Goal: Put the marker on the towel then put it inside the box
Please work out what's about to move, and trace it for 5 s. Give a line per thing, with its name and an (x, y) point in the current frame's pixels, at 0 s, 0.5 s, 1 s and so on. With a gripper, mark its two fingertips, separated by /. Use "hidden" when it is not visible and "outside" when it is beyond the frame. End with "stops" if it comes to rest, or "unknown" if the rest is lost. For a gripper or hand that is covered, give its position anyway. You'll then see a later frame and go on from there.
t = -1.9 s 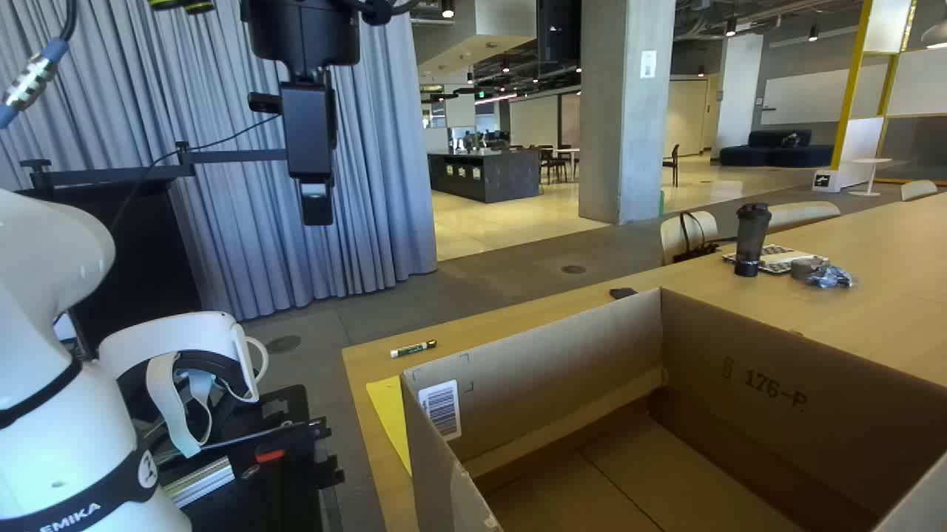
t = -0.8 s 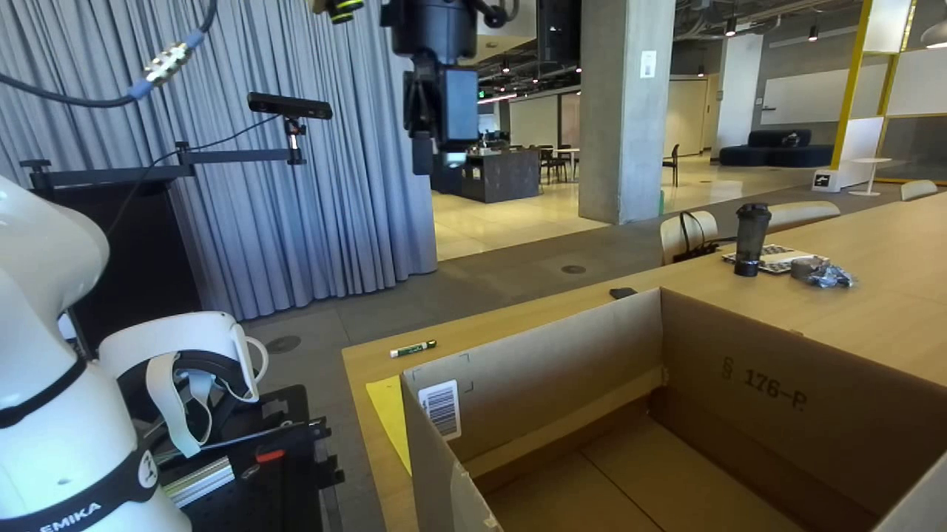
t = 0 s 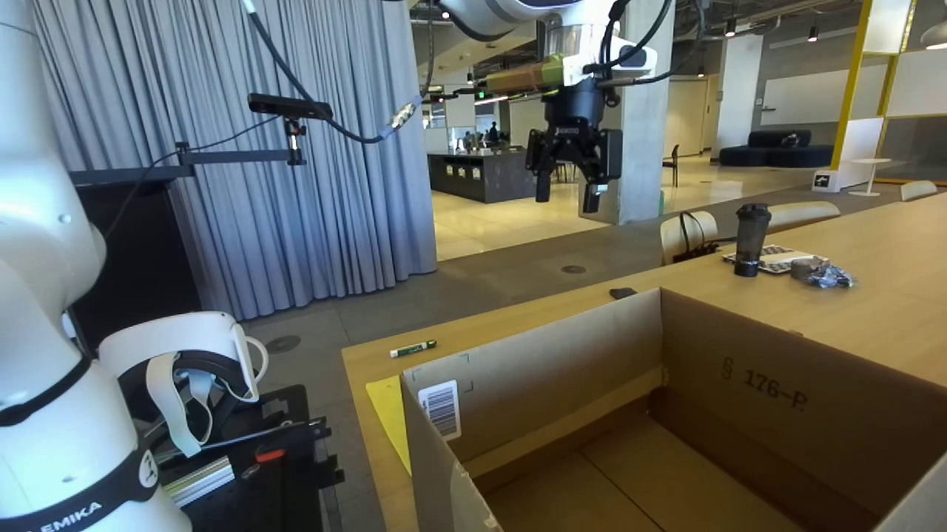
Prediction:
gripper: (591, 212)/(545, 203) (575, 231)/(533, 222) (531, 253)/(495, 243) (505, 270)/(474, 260) (496, 292)/(469, 281) (467, 303)/(445, 290) (431, 312)/(412, 299) (408, 333)/(390, 320) (419, 343)/(402, 329) (426, 351)/(409, 337) (426, 354)/(410, 340)

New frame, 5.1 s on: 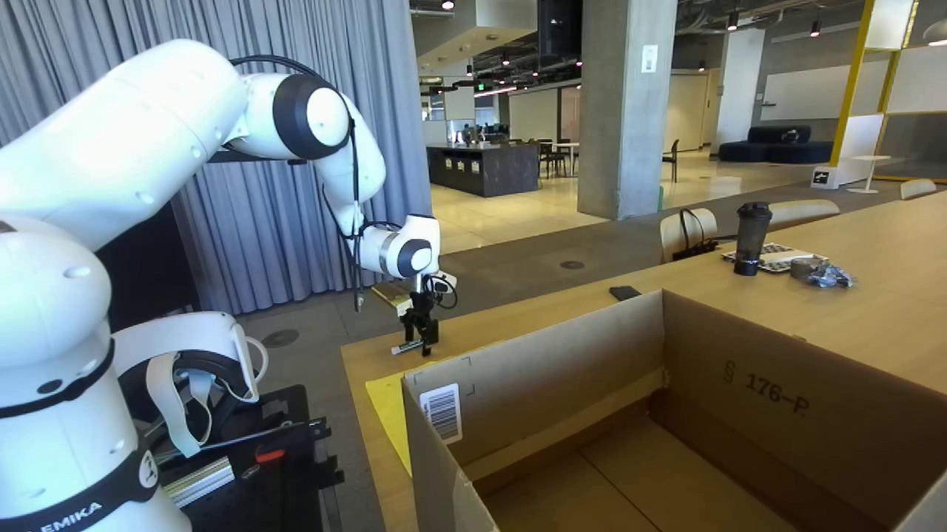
green and white marker: (413, 344) (415, 347) (417, 349) (417, 342) (441, 335) (469, 349) hidden hidden hidden hidden hidden
gripper: (427, 354)/(410, 340) (424, 351)/(417, 344) (425, 351)/(421, 348) (424, 344)/(420, 340) (446, 336)/(443, 332) (477, 354)/(473, 350) (486, 361)/(481, 358) (479, 367)/(475, 363) (484, 372)/(469, 359) (492, 375)/(474, 355) (480, 393)/(469, 367)

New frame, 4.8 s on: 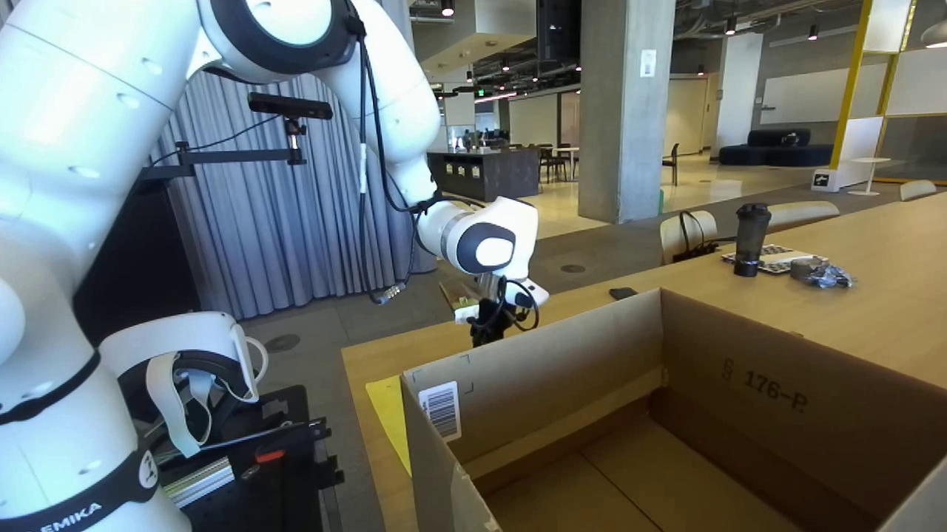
gripper: (490, 386)/(476, 362) (455, 397)/(449, 369) (411, 411)/(418, 380) (378, 427)/(398, 395) (363, 440)/(394, 411) (369, 453)/(406, 425) (389, 472)/(431, 444) (421, 466)/(459, 436) (440, 441)/(471, 411) (423, 431)/(452, 403) (414, 435)/(443, 408)

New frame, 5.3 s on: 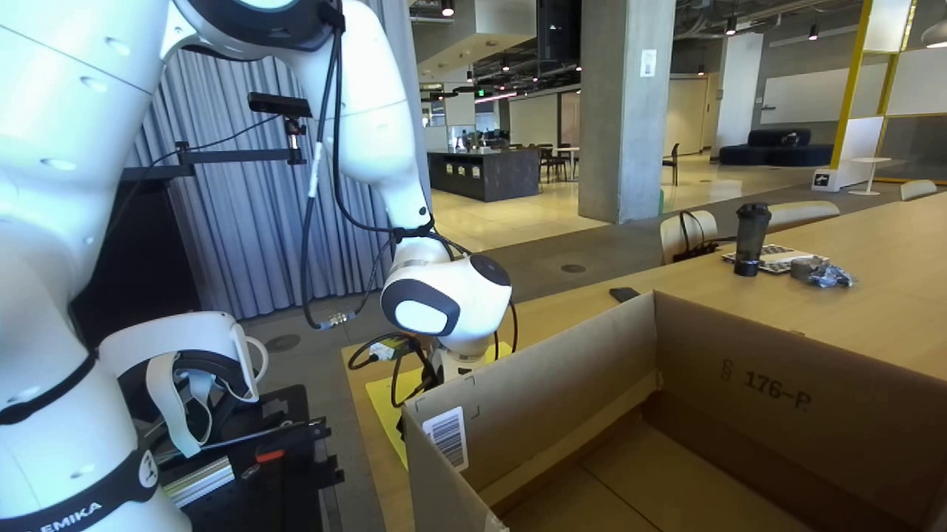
yellow towel: (462, 402) (462, 402) (462, 402) (462, 402) (460, 403) (457, 405) (457, 410) (458, 417) (464, 421) (493, 405) (495, 392)
gripper: (407, 441)/(436, 414) (401, 451)/(432, 424) (401, 454)/(436, 430) (399, 454)/(436, 434) (395, 456)/(430, 441) (396, 454)/(417, 446) (405, 448)/(407, 447) (427, 445)/(431, 443) (471, 422)/(474, 420) (511, 374)/(512, 372) (499, 349)/(499, 348)

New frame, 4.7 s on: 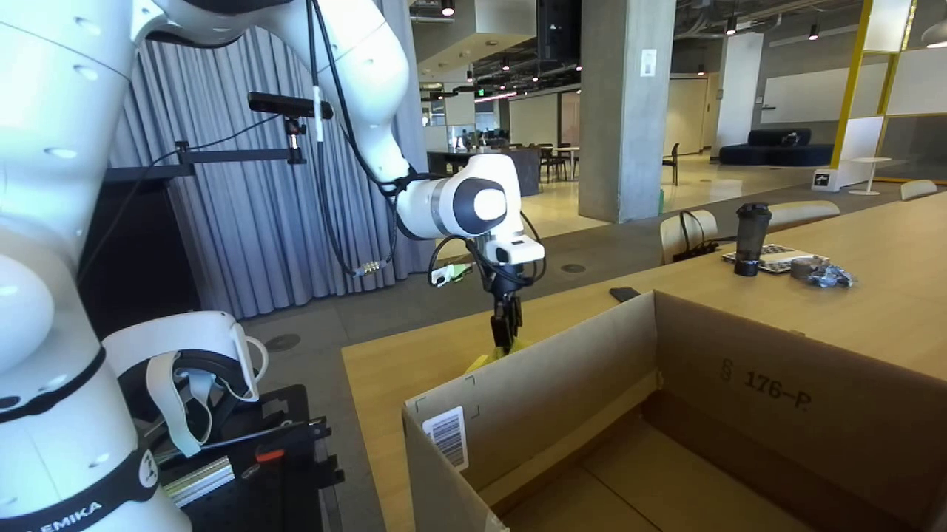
yellow towel: (500, 396) (490, 388) (485, 387) (479, 386) stops
gripper: (512, 357)/(512, 355) (489, 351)/(488, 350) (479, 358)/(478, 357) (481, 355)/(480, 353) (481, 361)/(481, 360) (485, 362)/(485, 360) (492, 355)/(488, 344) (505, 345)/(492, 327) (500, 353)/(474, 338) (517, 354)/(481, 348) (529, 359)/(492, 353)

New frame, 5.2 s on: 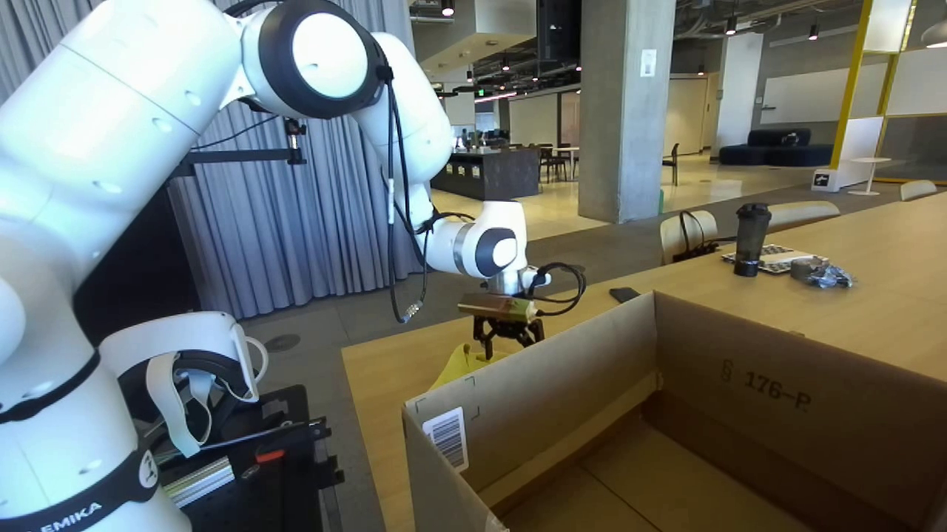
gripper: (529, 365)/(491, 359) (520, 363)/(482, 356) (506, 367)/(470, 358) (510, 368)/(474, 357) (514, 359)/(477, 348) (492, 353)/(455, 343) (487, 362)/(451, 350) (481, 367)/(446, 355) (488, 374)/(451, 368) (495, 378)/(458, 374) (498, 384)/(462, 380)

